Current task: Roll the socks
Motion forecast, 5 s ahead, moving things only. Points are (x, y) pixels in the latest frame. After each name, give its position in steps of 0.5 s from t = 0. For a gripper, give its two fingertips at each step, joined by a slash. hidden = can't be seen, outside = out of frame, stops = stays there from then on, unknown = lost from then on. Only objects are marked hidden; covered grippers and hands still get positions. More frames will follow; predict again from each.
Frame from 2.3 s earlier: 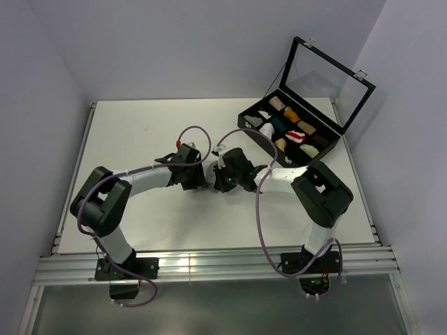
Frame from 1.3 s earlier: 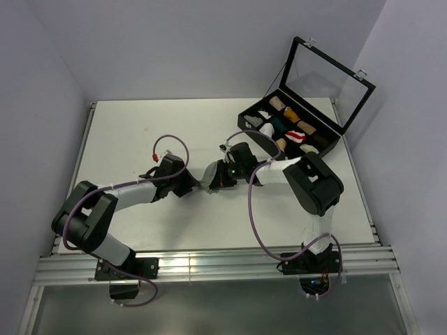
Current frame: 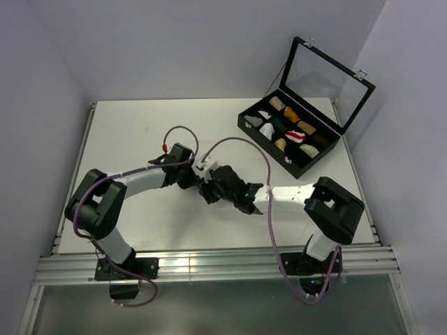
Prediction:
grey sock: hidden (210, 179) (210, 179) (206, 181) (205, 181) (206, 182) (206, 183) hidden hidden hidden (203, 186)
robot's left gripper: (198, 182)/(198, 182) (197, 183)/(198, 183) (198, 183)/(198, 183) (189, 182)/(198, 174) (187, 187)/(196, 179) (191, 191)/(196, 186) (196, 187)/(197, 186) (196, 185)/(197, 185) (197, 186)/(197, 185) (197, 183)/(197, 183) (182, 183)/(193, 175)
robot's right gripper: (200, 191)/(207, 185) (201, 196)/(208, 189) (202, 190)/(203, 190) (203, 190)/(203, 190) (203, 195)/(203, 195) (204, 193)/(204, 193) (205, 192)/(207, 192) (195, 186)/(203, 179) (199, 196)/(206, 188) (203, 189)/(204, 188) (202, 192)/(202, 192)

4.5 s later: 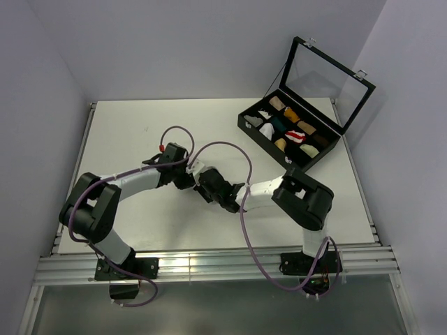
robot's left gripper: (197, 183)/(197, 183) (182, 183)/(193, 175) (183, 193)/(193, 185) (192, 191)/(195, 188) (196, 188)/(197, 188) (197, 188)/(197, 188) (197, 188)/(198, 188) (186, 187)/(197, 179) (181, 193)/(192, 183) (189, 196)/(197, 190) (197, 190)/(197, 190)
robot's right gripper: (203, 188)/(204, 188) (202, 192)/(202, 192) (201, 196)/(201, 196) (201, 196)/(201, 196) (202, 186)/(210, 183) (198, 196)/(205, 189) (201, 198)/(208, 191) (201, 197)/(201, 197) (202, 200)/(202, 200) (202, 200)/(202, 200) (204, 195)/(209, 194)

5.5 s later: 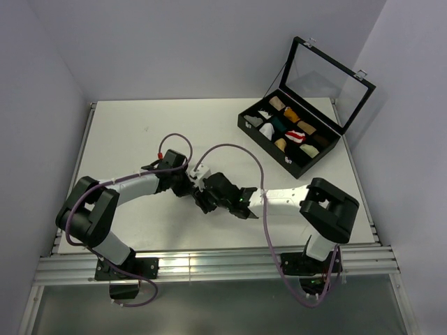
robot's left gripper: (195, 191)/(195, 191) (195, 191)/(195, 191) (195, 191)/(195, 191) (196, 190)/(196, 190) (196, 190)/(196, 190) (196, 190)/(196, 190) (196, 190)/(196, 190) (189, 189)/(197, 183) (179, 196)/(191, 186) (191, 197)/(198, 191) (201, 193)/(202, 192)
robot's right gripper: (197, 202)/(204, 194) (201, 203)/(207, 196) (200, 204)/(209, 195) (194, 197)/(200, 190) (196, 204)/(202, 197) (198, 202)/(204, 195) (200, 198)/(206, 192) (202, 196)/(202, 195) (203, 199)/(203, 199) (204, 200)/(205, 200) (208, 194)/(214, 194)

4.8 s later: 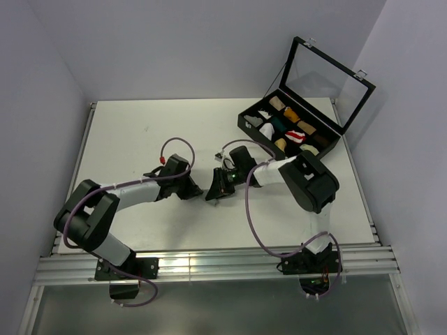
robot's right gripper: (207, 198)/(209, 199) (203, 193)/(210, 188) (206, 204)/(213, 197) (210, 196)/(210, 196) (208, 196)/(208, 196) (209, 196)/(209, 196) (209, 194)/(209, 194) (210, 190)/(214, 190) (202, 198)/(213, 190) (204, 207)/(215, 196) (204, 200)/(208, 196)

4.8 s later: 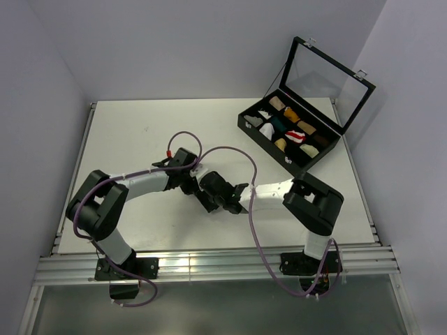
grey sock: hidden hidden (223, 188) (257, 167) (291, 155) (296, 156) stops
robot's left gripper: (203, 190)/(203, 189) (200, 188)/(203, 187) (180, 170)/(194, 158) (124, 140)/(144, 125) (118, 152)/(141, 141) (112, 154)/(137, 143) (111, 154)/(135, 142) stops
robot's right gripper: (203, 203)/(211, 195) (207, 197)/(208, 196) (224, 195)/(226, 194) (268, 149)/(270, 149) (292, 158)/(295, 159) (297, 161)/(299, 162) (295, 164)/(298, 164) (290, 159)/(301, 162) (299, 154)/(308, 157) (296, 161)/(298, 161) (298, 151)/(304, 153)

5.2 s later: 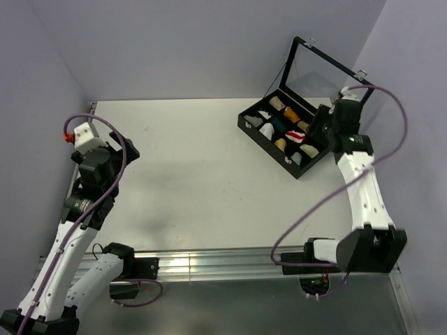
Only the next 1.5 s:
robot's left gripper: (104, 153)/(128, 140) (67, 141)/(93, 124) (60, 159)/(84, 141) (71, 162)/(93, 145)
robot's right gripper: (308, 128)/(322, 134) (368, 127)/(396, 146) (369, 161)/(398, 178) (356, 163)/(387, 176)

